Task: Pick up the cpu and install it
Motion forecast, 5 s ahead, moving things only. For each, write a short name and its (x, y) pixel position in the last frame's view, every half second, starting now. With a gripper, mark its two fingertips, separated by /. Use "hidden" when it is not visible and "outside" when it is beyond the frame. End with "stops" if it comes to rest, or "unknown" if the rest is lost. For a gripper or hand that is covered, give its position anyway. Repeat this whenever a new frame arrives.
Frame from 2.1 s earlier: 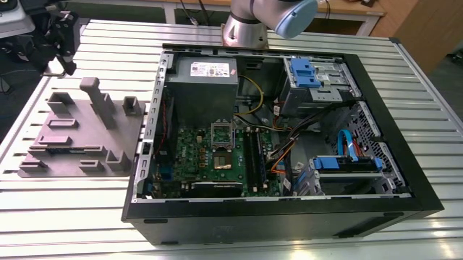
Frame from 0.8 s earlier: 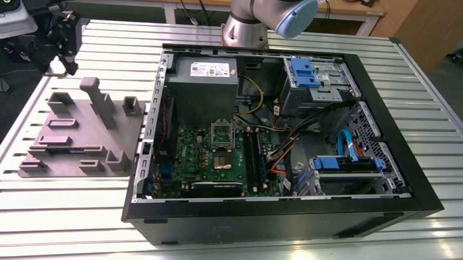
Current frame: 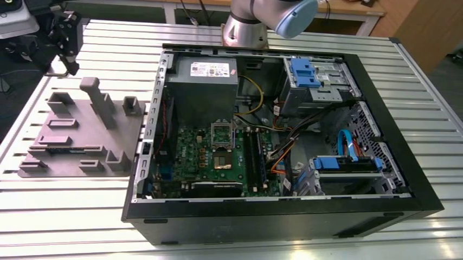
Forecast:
square silver CPU chip: (58, 69) (58, 69) (59, 69) (60, 69) (60, 69) (61, 69) (61, 69) (64, 69) stops

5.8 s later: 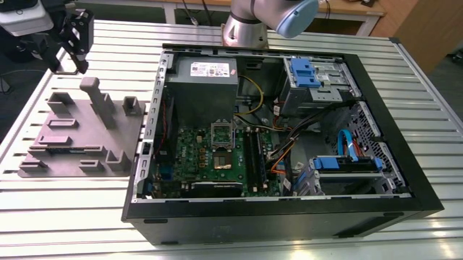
square silver CPU chip: (68, 67) (68, 67) (69, 67) (69, 67) (71, 67) (72, 67) (73, 67) (75, 67) (77, 68) (80, 68) (83, 68)
gripper: (86, 76)/(63, 76) (87, 76)/(64, 76) (88, 76)/(65, 76) (88, 76)/(65, 76) (89, 76)/(66, 76) (91, 76)/(68, 76) (91, 76)/(68, 76) (92, 76)/(69, 76) (92, 76)/(70, 76) (97, 76)/(74, 76) (102, 76)/(79, 76)

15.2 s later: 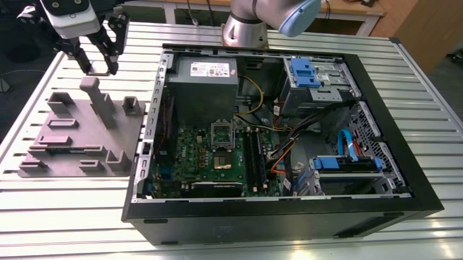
square silver CPU chip: (99, 69) (100, 69) (101, 69) (103, 69) (104, 69) (105, 69) (106, 69) (108, 69) (109, 69) stops
gripper: (116, 76)/(93, 76) (117, 76)/(95, 76) (118, 76)/(96, 76) (120, 76)/(97, 76) (121, 77)/(98, 76) (121, 77)/(99, 77) (123, 77)/(100, 77) (125, 77)/(102, 77) (126, 77)/(104, 77) (128, 77)/(106, 77) (130, 77)/(107, 77)

